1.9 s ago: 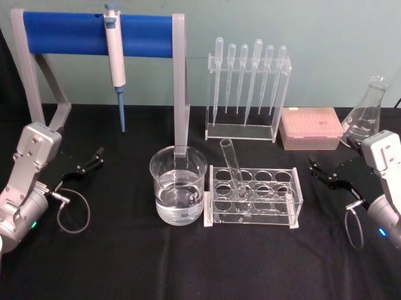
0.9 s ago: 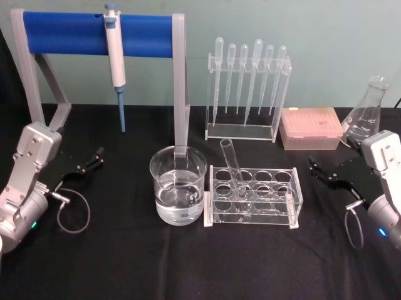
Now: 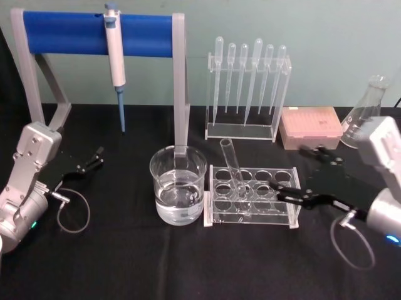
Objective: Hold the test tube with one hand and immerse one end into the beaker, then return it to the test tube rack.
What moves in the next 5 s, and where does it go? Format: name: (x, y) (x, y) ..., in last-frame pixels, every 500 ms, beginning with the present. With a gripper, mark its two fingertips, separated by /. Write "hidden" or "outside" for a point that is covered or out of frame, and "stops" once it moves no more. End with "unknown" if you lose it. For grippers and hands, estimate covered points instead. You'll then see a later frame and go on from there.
clear glass test tube: (236, 179) (236, 179) (236, 179) (241, 165) (250, 142) (257, 121) stops
robot's right gripper: (272, 185)/(301, 153) (231, 184)/(255, 150) (218, 181)/(241, 148) (216, 174)/(230, 154) (232, 154)/(239, 147) (254, 103)/(262, 97) stops

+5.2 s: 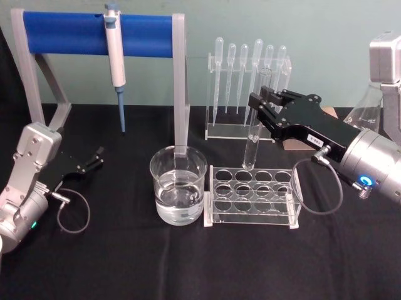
clear glass test tube: (256, 119) (256, 119) (256, 119) (254, 117) (250, 114) (237, 112) (189, 114) (179, 146) (178, 162) stops
robot's right gripper: (253, 102)/(261, 96) (253, 102)/(261, 96) (253, 102)/(261, 97) (253, 102)/(261, 96) (253, 102)/(261, 96) (229, 90)/(237, 84) (182, 100)/(190, 93) (172, 135)/(178, 128) (170, 152)/(176, 145) stops

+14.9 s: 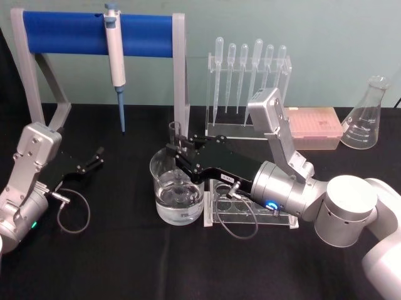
clear glass test tube: (178, 163) (178, 145) (179, 127) (189, 113) (237, 115) (246, 136) (242, 149) (242, 156) (239, 169) (239, 172) (239, 172)
robot's right gripper: (170, 151)/(177, 144) (170, 151)/(177, 144) (168, 141)/(175, 133) (176, 89)/(183, 81) (236, 91)/(244, 83) (243, 124)/(251, 117) (235, 132)/(242, 126) (236, 142)/(243, 136) (231, 156)/(237, 150) (226, 169)/(243, 151) (274, 183)/(306, 159)

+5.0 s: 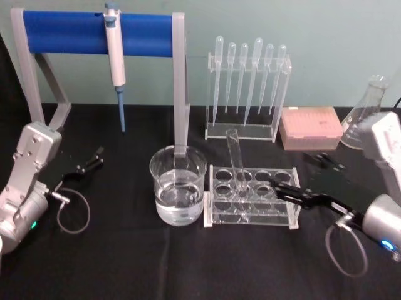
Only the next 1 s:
robot's right gripper: (274, 183)/(306, 159) (321, 173)/(361, 160) (323, 175)/(364, 163)

